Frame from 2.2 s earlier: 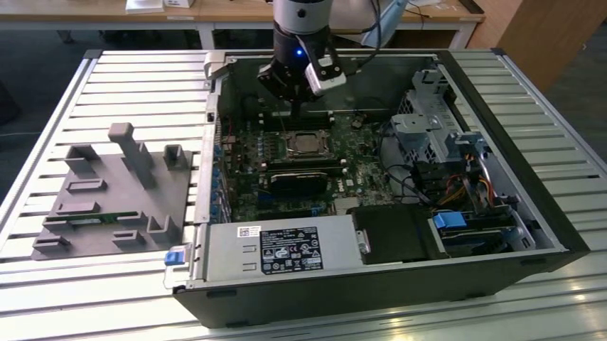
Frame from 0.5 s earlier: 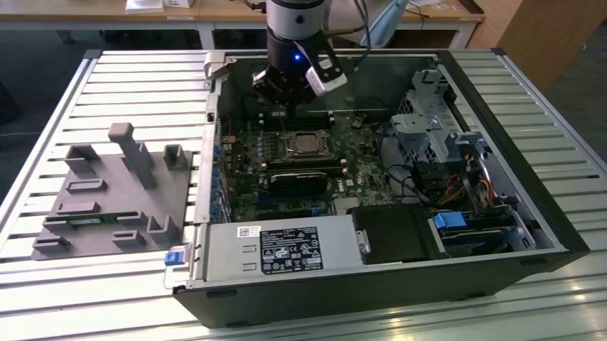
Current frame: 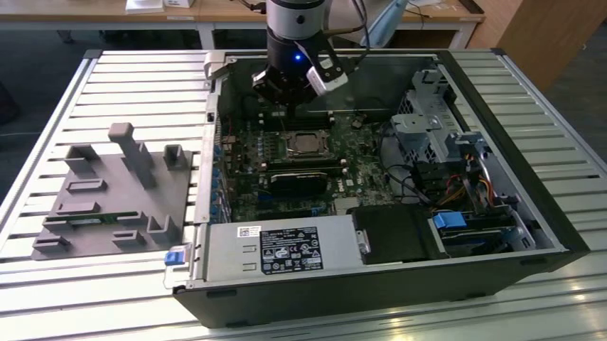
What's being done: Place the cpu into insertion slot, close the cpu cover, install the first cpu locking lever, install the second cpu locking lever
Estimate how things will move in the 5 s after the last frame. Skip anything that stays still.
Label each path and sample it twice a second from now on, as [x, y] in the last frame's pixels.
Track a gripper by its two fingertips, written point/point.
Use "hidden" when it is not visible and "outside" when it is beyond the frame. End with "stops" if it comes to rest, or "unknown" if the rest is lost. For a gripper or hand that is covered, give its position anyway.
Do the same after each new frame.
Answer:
gripper: [290, 123]/[290, 123] [290, 123]/[290, 123] [290, 123]/[290, 123] [286, 124]/[285, 124] [284, 122]/[284, 122] [280, 123]/[280, 123] [277, 123]/[277, 123] [275, 123]/[274, 123] stops

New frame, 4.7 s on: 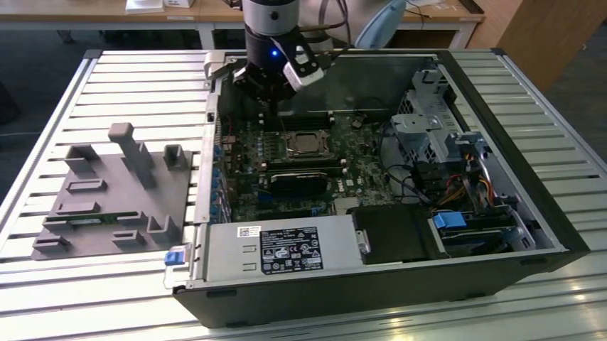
metal cpu locking lever: [282, 120] [282, 120] [282, 120] [283, 119] [283, 119] [284, 119] [285, 118] [288, 118] [298, 122] stops
gripper: [273, 119]/[273, 119] [273, 119]/[273, 119] [275, 119]/[274, 119] [276, 119]/[276, 119] [276, 119]/[276, 119] [277, 119]/[277, 119] [281, 119]/[280, 119] [286, 119]/[285, 119] [289, 120]/[289, 120] stops

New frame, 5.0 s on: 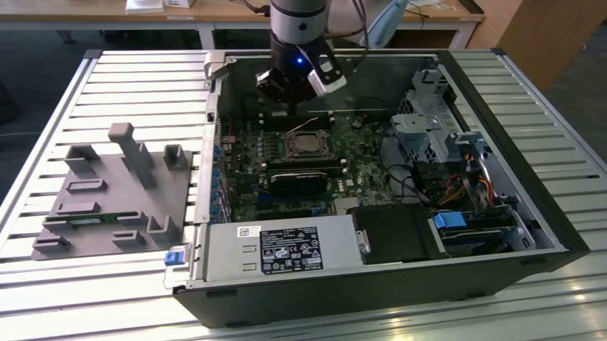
gripper: [291, 119]/[291, 120] [294, 123]/[294, 123] [296, 123]/[295, 123] [296, 124]/[296, 124] [297, 124]/[297, 124] [298, 125]/[298, 125] [300, 125]/[300, 125] stops

